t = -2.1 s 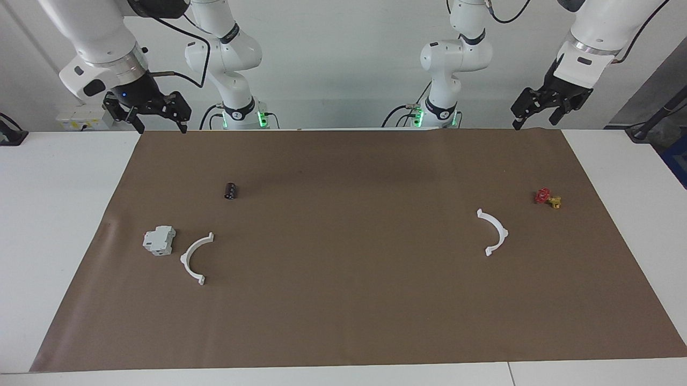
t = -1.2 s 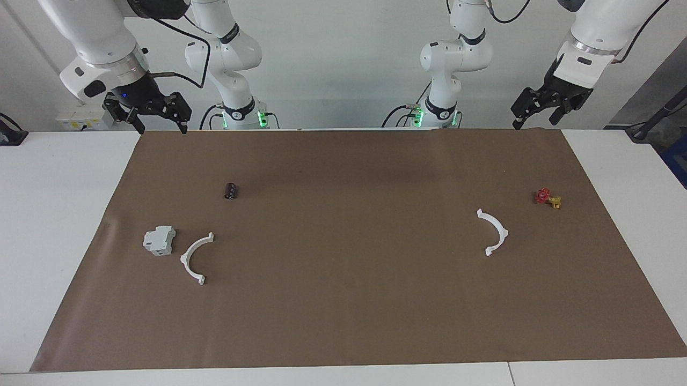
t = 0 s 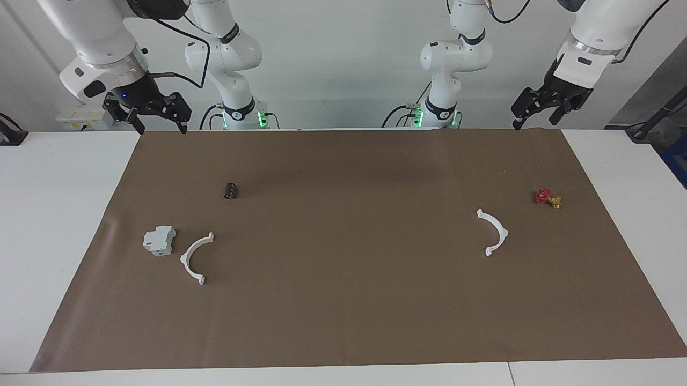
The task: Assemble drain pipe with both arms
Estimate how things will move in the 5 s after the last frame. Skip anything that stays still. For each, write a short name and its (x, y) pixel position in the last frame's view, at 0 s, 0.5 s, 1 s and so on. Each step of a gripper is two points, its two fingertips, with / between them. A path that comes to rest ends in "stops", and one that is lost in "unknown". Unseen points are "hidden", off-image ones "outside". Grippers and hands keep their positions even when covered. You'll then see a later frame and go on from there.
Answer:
white half-ring pipe clamp: (195, 258) (195, 258) (195, 258) (195, 258) (197, 258) (210, 256) (257, 245) (318, 231) (337, 227) stops
robot's right gripper: (143, 130)/(183, 131) (152, 157)/(190, 156) (177, 233)/(212, 230) (169, 260)/(201, 253) (178, 264)/(204, 258) (191, 265)/(198, 263) (245, 256)/(252, 254) (309, 237)/(316, 235) (324, 233)/(330, 231) stops

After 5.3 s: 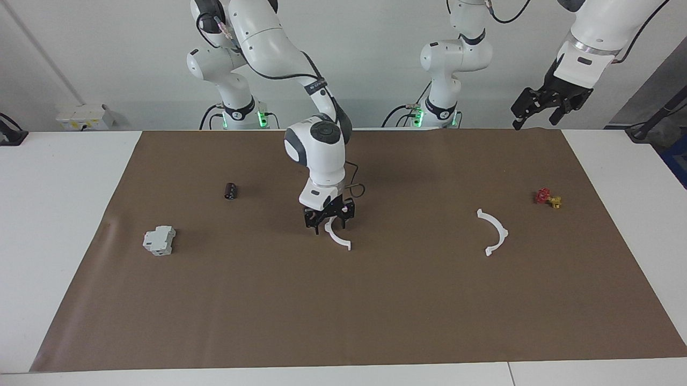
robot's left gripper: (519, 127)/(553, 121) (519, 127)/(553, 121) (519, 127)/(553, 121) (519, 127)/(553, 121) (519, 127)/(553, 121) (519, 127)/(553, 121) (519, 127)/(553, 121) (513, 123)/(547, 118) (505, 119)/(540, 115) (524, 160)/(558, 158) (517, 217)/(548, 215)
robot's right gripper: (318, 233)/(341, 228) (279, 223)/(312, 221) (220, 208)/(256, 208) (161, 180)/(199, 180) (125, 167)/(164, 167) (114, 149)/(152, 152) (132, 137)/(169, 138) (137, 151)/(173, 152) stops

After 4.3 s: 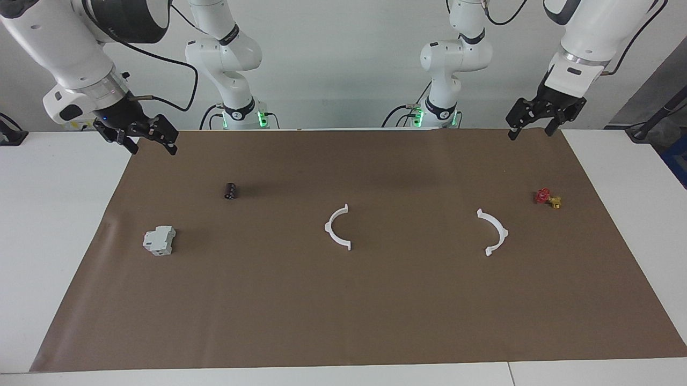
white half-ring pipe clamp: (494, 232) (494, 232) (494, 232) (494, 232) (494, 234) (481, 238) (421, 234) (386, 229) (374, 225) (367, 224) (364, 224)
robot's left gripper: (515, 137)/(549, 133) (524, 192)/(557, 191) (508, 226)/(537, 225) (499, 237)/(523, 236) (505, 238)/(512, 238) (493, 243)/(500, 244) (423, 242)/(429, 244) (389, 235)/(395, 236) (377, 230)/(383, 231) (373, 228)/(379, 229) (369, 228)/(375, 229)

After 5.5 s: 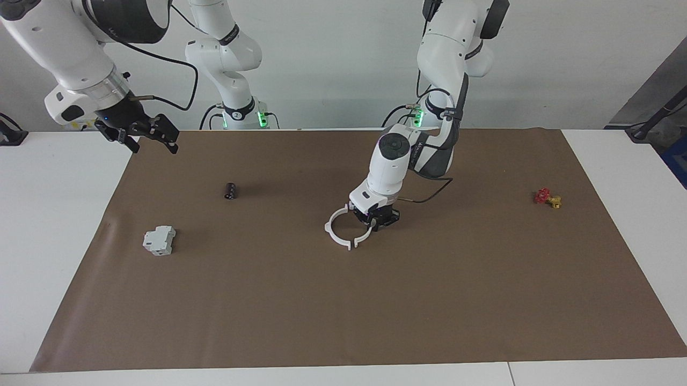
robot's left gripper: (369, 229)/(375, 230) (369, 229)/(375, 230) (369, 229)/(375, 230) (368, 231)/(374, 231) (368, 231)/(374, 232) (361, 233)/(374, 235) (359, 234)/(387, 237) (387, 211)/(419, 213) (431, 184)/(466, 188) (482, 160)/(518, 162) (488, 159)/(523, 161)

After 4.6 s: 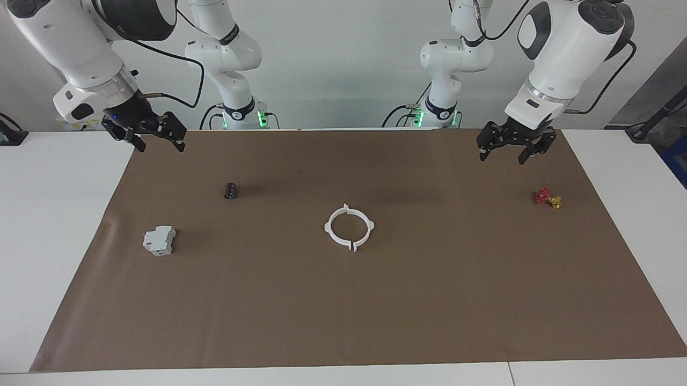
robot's left gripper: (485, 158)/(520, 161) (488, 159)/(524, 161) (537, 159)/(571, 156) (566, 149)/(597, 144) (578, 148)/(608, 140) (584, 145)/(613, 137) (586, 144)/(614, 136) (582, 145)/(611, 137) (577, 147)/(608, 140) (557, 143)/(595, 140) (518, 130)/(556, 128)
robot's right gripper: (144, 149)/(181, 149) (145, 148)/(182, 148) (151, 146)/(188, 145) (153, 151)/(193, 150) (143, 150)/(183, 151) (157, 147)/(197, 148) (155, 146)/(194, 148) (154, 143)/(193, 144) stops

